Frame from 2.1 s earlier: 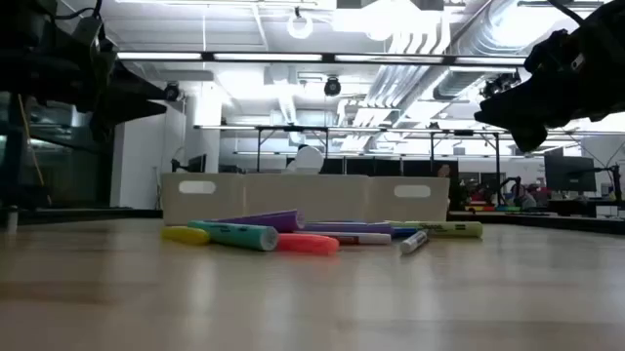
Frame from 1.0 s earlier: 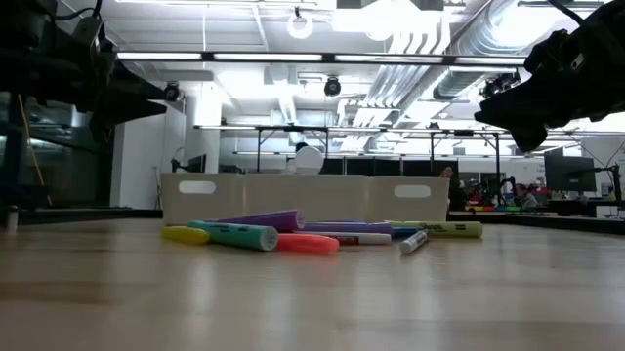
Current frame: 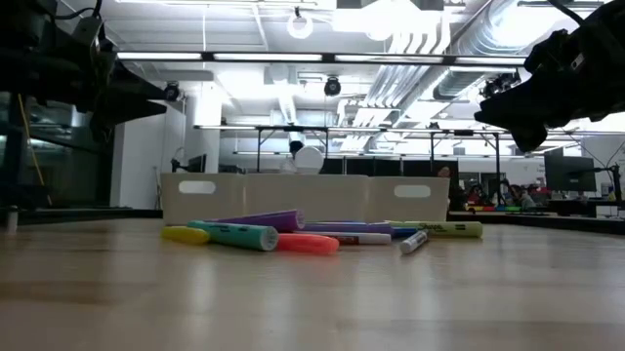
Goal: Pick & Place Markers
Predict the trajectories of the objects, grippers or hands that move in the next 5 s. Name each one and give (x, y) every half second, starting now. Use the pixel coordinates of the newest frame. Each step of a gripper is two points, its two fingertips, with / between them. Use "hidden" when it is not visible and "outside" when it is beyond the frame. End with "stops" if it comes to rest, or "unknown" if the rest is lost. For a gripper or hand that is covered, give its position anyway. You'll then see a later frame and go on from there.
robot's right gripper: (480, 109)/(475, 117) (480, 109)/(475, 117) (480, 109)/(475, 117) (480, 109)/(475, 117) (481, 104)/(477, 113) (463, 121)/(461, 128) (438, 145)/(436, 150) (465, 194)/(456, 194) (459, 201)/(446, 200) (457, 217)/(443, 215) (449, 236)/(437, 230)

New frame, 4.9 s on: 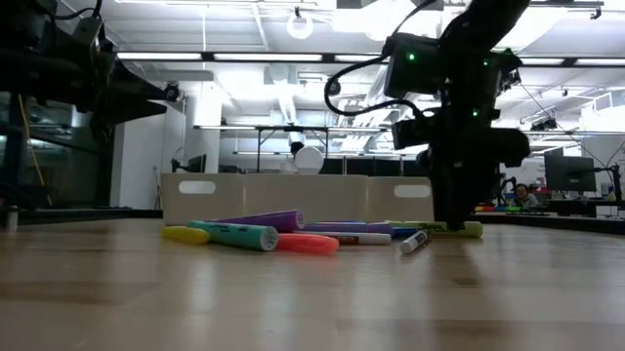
pale yellow thick highlighter: (434, 229) (434, 229) (437, 230) (430, 206) (421, 177) (411, 147) hidden hidden hidden hidden hidden
robot's right gripper: (450, 232)/(438, 227) (449, 244)/(439, 239) (449, 245)/(445, 244) (443, 219)/(440, 219) (422, 167)/(425, 169) (410, 152)/(416, 154) (401, 155)/(406, 157) (391, 189)/(396, 191) (392, 203)/(400, 205) (390, 200)/(400, 202) (377, 166)/(384, 171)

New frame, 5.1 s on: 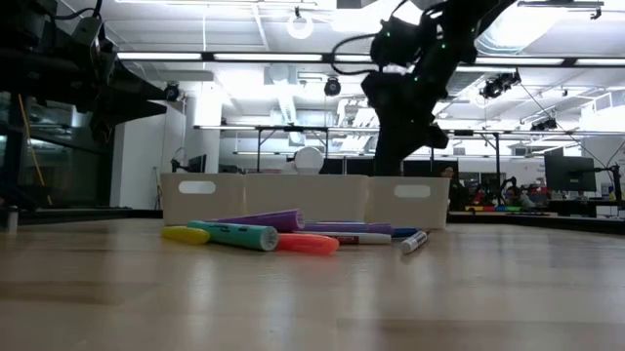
white marker with red label: (342, 238) (342, 238) (342, 238) (342, 238) (342, 238) (342, 238) (342, 238) (342, 238) (342, 238) (342, 238) (354, 241)
robot's right gripper: (375, 163)/(382, 168) (387, 145)/(388, 153) (420, 139)/(414, 149) (351, 142)/(348, 151) (277, 163)/(286, 174) (251, 187)/(275, 195) (248, 190)/(275, 194) (247, 204)/(275, 204) (249, 218)/(276, 215) (259, 230)/(275, 227) (264, 233)/(270, 232)

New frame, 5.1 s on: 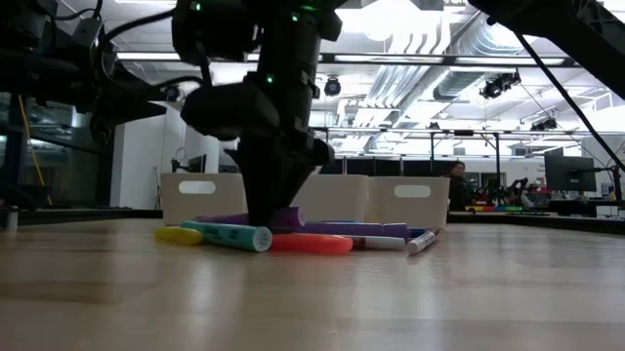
purple marker: (251, 221) (265, 157) (291, 129) (336, 123) (390, 123) (411, 145) (394, 164) (403, 189) (410, 191) hidden hidden
robot's right gripper: (261, 227)/(267, 227) (258, 150)/(264, 152) (320, 134)/(325, 135) (346, 116)/(349, 117) (412, 134)/(416, 135) (411, 149)/(417, 150) (389, 174)/(394, 175) (394, 195)/(400, 196) (398, 205)/(405, 205) (394, 201)/(405, 202) (383, 164)/(390, 166)

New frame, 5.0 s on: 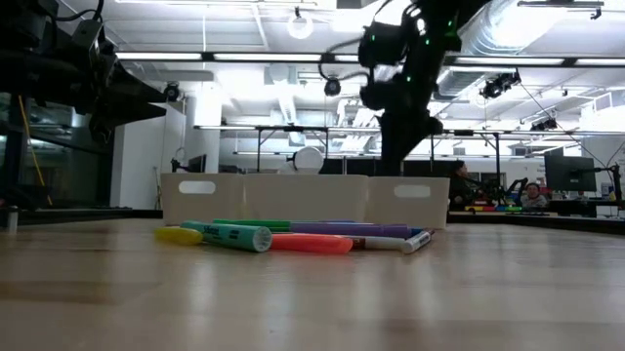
violet highlighter: (351, 231) (351, 231) (351, 231) (351, 231) (351, 231) (350, 231) (348, 231) (348, 231) (343, 215) (345, 171) (373, 144)
robot's right gripper: (383, 164)/(390, 166) (384, 142)/(383, 147) (378, 153)/(371, 158) (372, 207)/(363, 208) (365, 225)/(358, 221) (359, 238)/(353, 234) (350, 256)/(344, 250) (348, 256)/(346, 254) (343, 240)/(342, 239) (330, 167)/(332, 170) (360, 147)/(365, 151)

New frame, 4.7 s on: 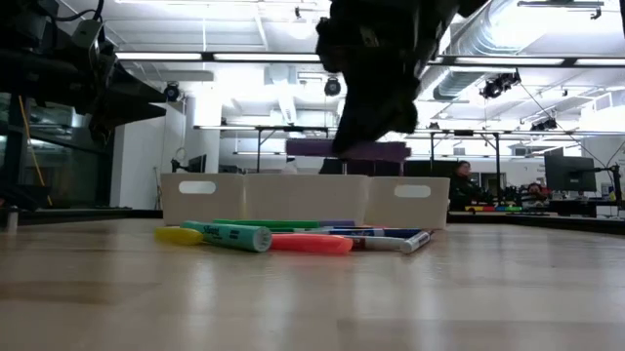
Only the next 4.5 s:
violet highlighter: (348, 149) (391, 139) (427, 129) (416, 143) (406, 173) (403, 193) hidden hidden hidden hidden
robot's right gripper: (338, 151)/(341, 155) (383, 143)/(389, 146) (425, 136)/(430, 137) (408, 150)/(414, 150) (381, 189)/(388, 190) (383, 202)/(390, 202) (383, 207)/(394, 208) (381, 170)/(389, 171) (362, 138)/(368, 144) (344, 153)/(345, 159)

